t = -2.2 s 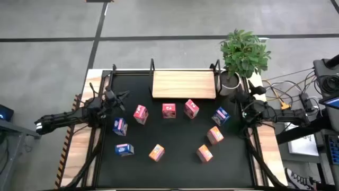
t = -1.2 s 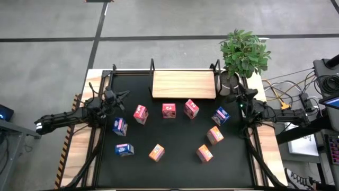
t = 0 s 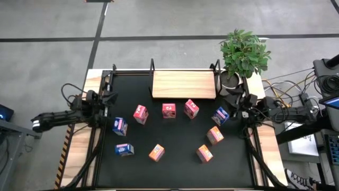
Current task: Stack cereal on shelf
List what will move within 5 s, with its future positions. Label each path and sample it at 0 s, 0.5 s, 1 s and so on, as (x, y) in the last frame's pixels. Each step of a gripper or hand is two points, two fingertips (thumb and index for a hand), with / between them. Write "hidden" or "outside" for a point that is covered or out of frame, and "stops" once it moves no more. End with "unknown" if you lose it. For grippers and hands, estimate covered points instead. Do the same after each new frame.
red cereal box: (169, 111) (169, 111) (169, 111) (169, 111) (169, 111) (169, 111) (169, 111) (169, 110) (170, 108) (169, 78) (168, 75)
left gripper: (118, 93)/(118, 95) (130, 94)/(130, 96) (141, 97)/(141, 99) (152, 98)/(152, 101) (164, 100)/(163, 106) (168, 102)/(167, 112) (169, 104)/(169, 114) (170, 104)/(169, 112) (170, 102)/(169, 110) (169, 73)/(169, 81) (167, 70)/(168, 78)
right gripper: (225, 89)/(222, 99) (209, 91)/(207, 102) (190, 96)/(190, 107) (190, 98)/(189, 109) (197, 99)/(198, 110) (201, 99)/(202, 110) stops

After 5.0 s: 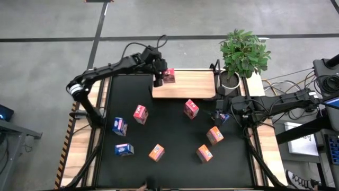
left gripper: (167, 70)/(168, 78) (167, 69)/(168, 77) (166, 69)/(167, 77) (166, 68)/(167, 76) (166, 68)/(167, 76) (166, 68)/(167, 76) (165, 67)/(166, 75) (163, 66)/(165, 73) (163, 65)/(165, 74) (163, 65)/(167, 76) (164, 77)/(167, 88)
hand on the left: (144, 190)/(147, 185) (143, 189)/(147, 181) (141, 187)/(148, 177) (140, 187)/(148, 175) (141, 189)/(149, 179) (140, 189)/(148, 181) (139, 188)/(147, 180) (138, 188)/(145, 180) (139, 189)/(145, 182) (141, 190)/(145, 185) outside

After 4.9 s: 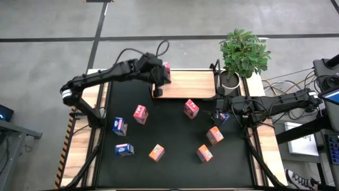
blue cereal box: (120, 126) (120, 126) (120, 126) (120, 126) (120, 126) (120, 126) (120, 126) (120, 126) (127, 125) (143, 120) (158, 103)
left gripper: (167, 72)/(171, 83) (154, 97)/(154, 110) (142, 115)/(137, 127) (131, 118)/(124, 130) (126, 118)/(120, 130) (126, 119)/(119, 131) (125, 120)/(119, 131) (124, 122)/(120, 130) (130, 121)/(127, 129) (146, 116)/(142, 123) (159, 99)/(157, 106)

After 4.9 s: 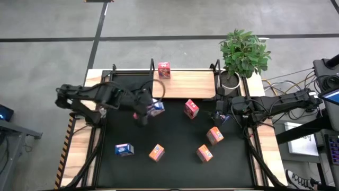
blue cereal box: (155, 108) (170, 85) (176, 83) (182, 81) (184, 82) stops
left gripper: (156, 103)/(154, 111) (171, 81)/(170, 89) (175, 79)/(177, 86) (180, 76)/(183, 83) (182, 78)/(185, 85) (182, 77)/(187, 86) (182, 74)/(187, 86) (181, 82)/(181, 95) (168, 97)/(167, 110) (159, 101)/(159, 113) (155, 101)/(156, 112)
right gripper: (202, 100)/(202, 111) (202, 102)/(202, 105) (202, 103)/(202, 105) (202, 104)/(202, 106) (202, 104)/(202, 106) (202, 104)/(202, 106) (202, 104)/(202, 106) (202, 104)/(202, 106) (201, 100)/(201, 109) (190, 101)/(191, 112) (183, 97)/(183, 109)

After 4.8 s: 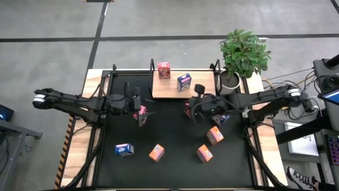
right gripper: (184, 101)/(185, 112) (180, 92)/(181, 103) (181, 85)/(181, 97) (182, 79)/(181, 91) (183, 77)/(182, 90) (184, 76)/(184, 89) (184, 76)/(184, 87) (184, 77)/(184, 86) (184, 77)/(184, 84) (185, 76)/(185, 84) (187, 72)/(186, 80)

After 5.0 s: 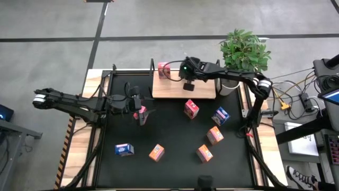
right gripper: (187, 72)/(186, 80) (187, 71)/(186, 78) (188, 69)/(186, 77) (188, 68)/(186, 75) (188, 67)/(185, 73) (187, 66)/(184, 73) (187, 65)/(183, 74) (187, 71)/(183, 82) (185, 88)/(185, 100) (185, 105)/(188, 117) (187, 119)/(192, 130)

